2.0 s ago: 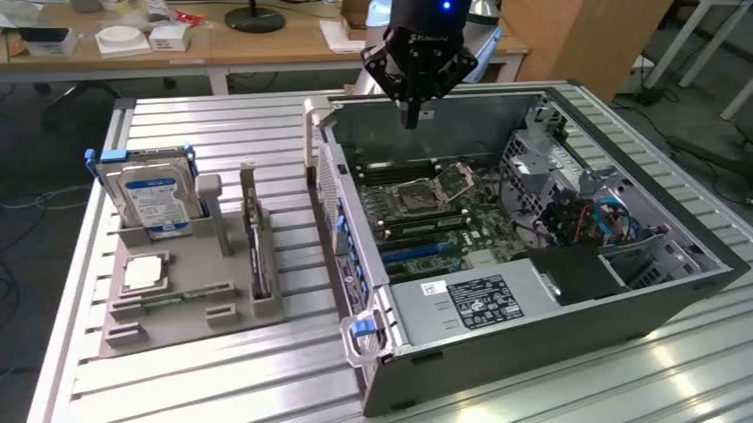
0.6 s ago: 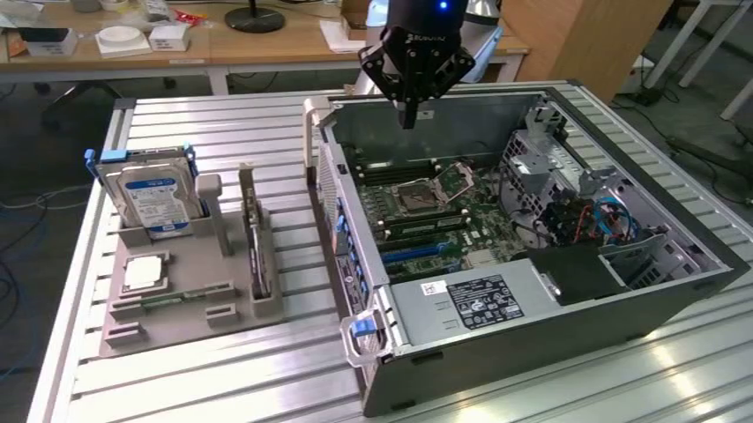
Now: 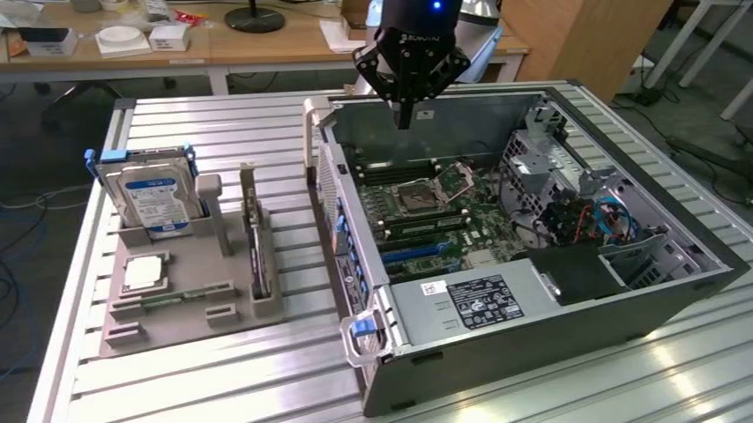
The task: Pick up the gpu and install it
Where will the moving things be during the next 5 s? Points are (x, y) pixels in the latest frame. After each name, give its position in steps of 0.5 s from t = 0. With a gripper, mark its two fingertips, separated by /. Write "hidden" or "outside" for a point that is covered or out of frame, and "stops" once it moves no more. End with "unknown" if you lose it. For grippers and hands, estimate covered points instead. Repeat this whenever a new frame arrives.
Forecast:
gripper: (400, 126)/(400, 126) (397, 126)/(397, 126) (393, 126)/(393, 126) (389, 127)/(388, 127) (384, 127)/(384, 127) (379, 128)/(379, 128) (373, 128)/(373, 128) (367, 129)/(367, 129) (361, 129)/(361, 129) (355, 130)/(354, 130) (348, 131)/(348, 131)

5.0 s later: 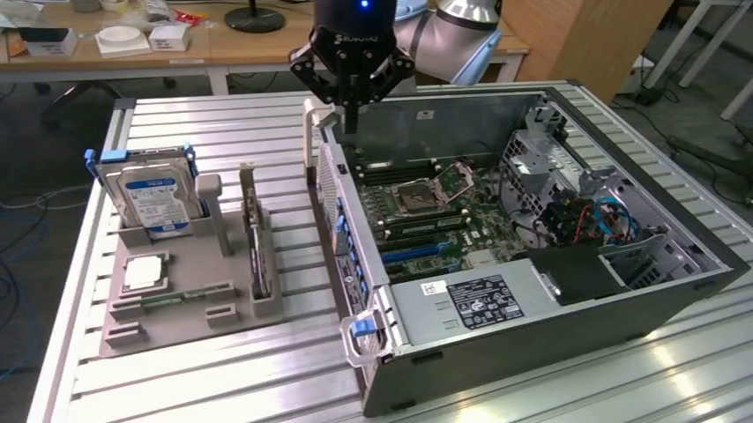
gripper: (348, 131)/(348, 131) (342, 131)/(341, 131) (335, 132)/(335, 132) (328, 133)/(328, 133) (321, 133)/(321, 133) (314, 134)/(314, 134) (307, 135)/(307, 135) (298, 136)/(298, 136) (290, 136)/(290, 136) (282, 137)/(282, 137) (275, 138)/(275, 138)

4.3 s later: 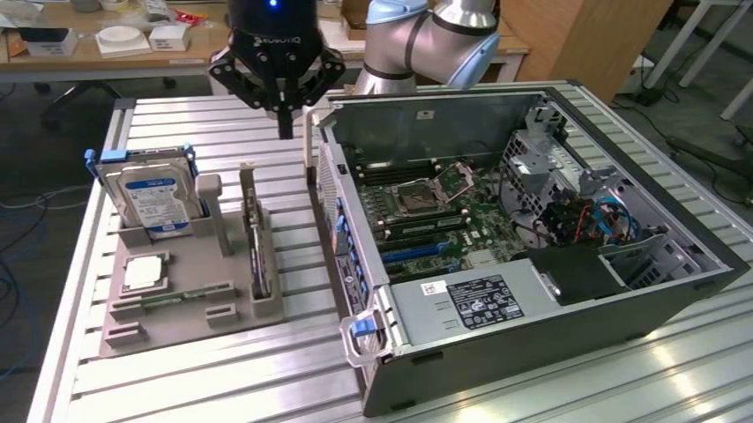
gripper: (286, 137)/(285, 137) (279, 138)/(279, 138) (269, 139)/(269, 139) (262, 140)/(262, 140) (254, 141)/(254, 141) (249, 142)/(248, 142) (243, 143)/(243, 143) (238, 145)/(238, 145) stops

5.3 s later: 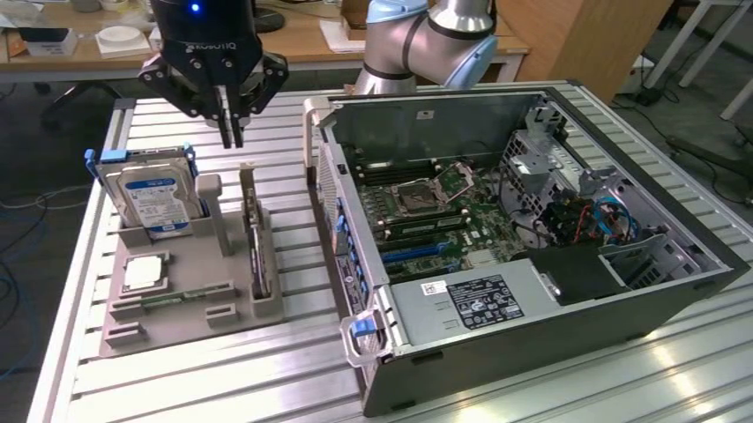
gripper: (236, 145)/(233, 146) (247, 145)/(222, 146) (255, 143)/(213, 146) (256, 142)/(209, 146) (255, 144)/(208, 148) (256, 150)/(209, 155) (256, 156)/(210, 160) (257, 161)/(211, 166) (257, 166)/(212, 170) (257, 170)/(213, 175) (258, 176)/(214, 181)

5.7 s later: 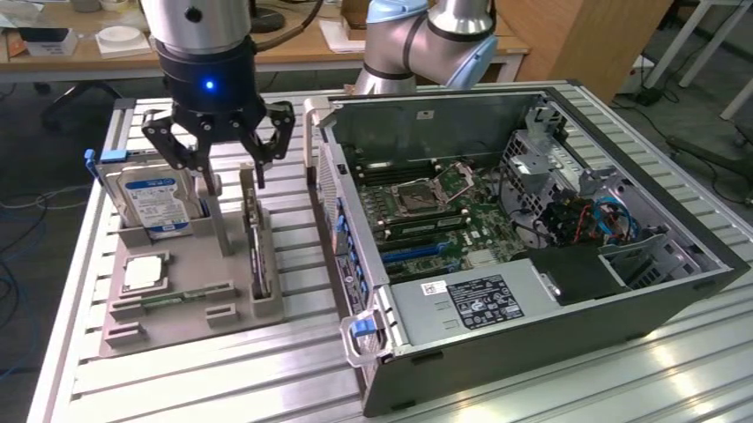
gripper: (260, 186)/(216, 191) (261, 189)/(217, 195) (261, 193)/(218, 198) (262, 197)/(219, 202) (262, 200)/(220, 205) (263, 204)/(221, 209) (264, 209)/(222, 214) (265, 214)/(223, 219) (267, 218)/(225, 223) (268, 222)/(227, 227) (269, 226)/(229, 232)

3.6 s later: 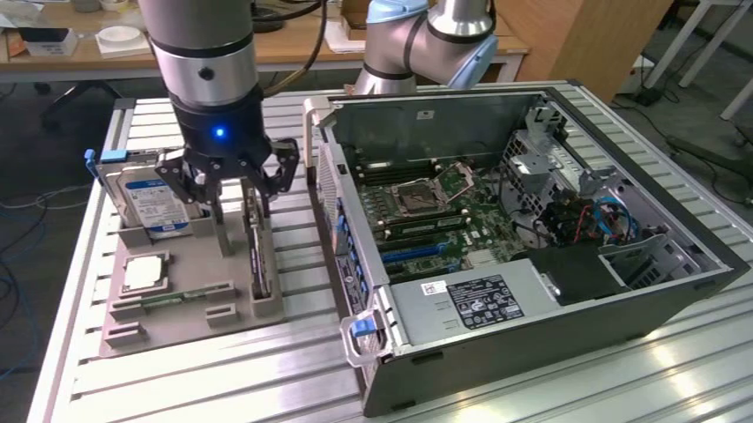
gripper: (265, 215)/(224, 220) (267, 218)/(226, 224) (269, 223)/(228, 228) (270, 227)/(229, 233) (271, 232)/(231, 237) (272, 236)/(232, 242) (272, 236)/(232, 242) stops

